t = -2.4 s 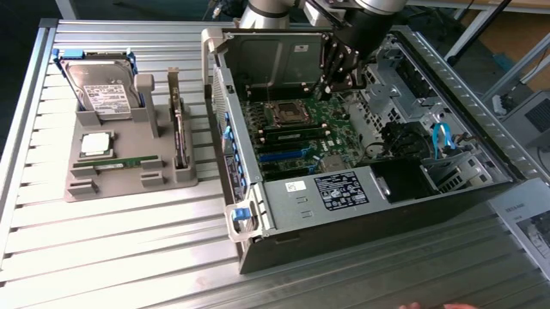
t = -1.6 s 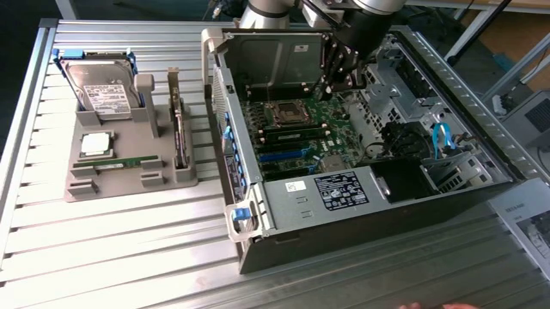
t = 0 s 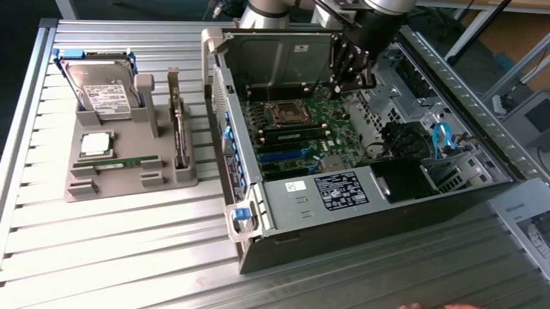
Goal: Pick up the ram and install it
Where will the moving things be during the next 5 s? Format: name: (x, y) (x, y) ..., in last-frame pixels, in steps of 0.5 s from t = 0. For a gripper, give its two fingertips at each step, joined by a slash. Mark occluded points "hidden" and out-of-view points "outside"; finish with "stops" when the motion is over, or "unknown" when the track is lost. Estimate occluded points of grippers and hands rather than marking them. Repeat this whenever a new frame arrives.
black robot gripper: (331, 98)/(327, 94) (334, 98)/(330, 94) (336, 98)/(333, 94) (336, 98)/(333, 94) (336, 99)/(332, 95) (334, 101)/(331, 97) (333, 104)/(330, 100) (332, 107)/(328, 103) (331, 109)/(327, 105) (330, 111)/(327, 107) (329, 114)/(326, 109)

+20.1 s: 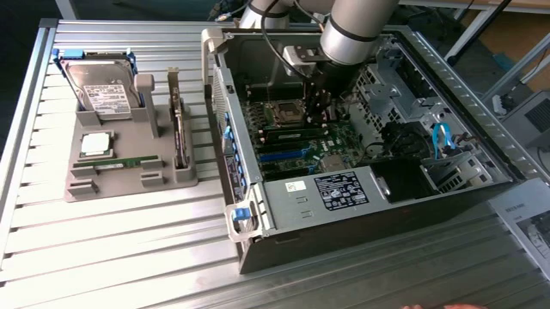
black robot gripper: (305, 127)/(303, 123) (300, 128)/(298, 123) (295, 128)/(294, 123) (293, 128)/(292, 123) (292, 128)/(290, 123) stops

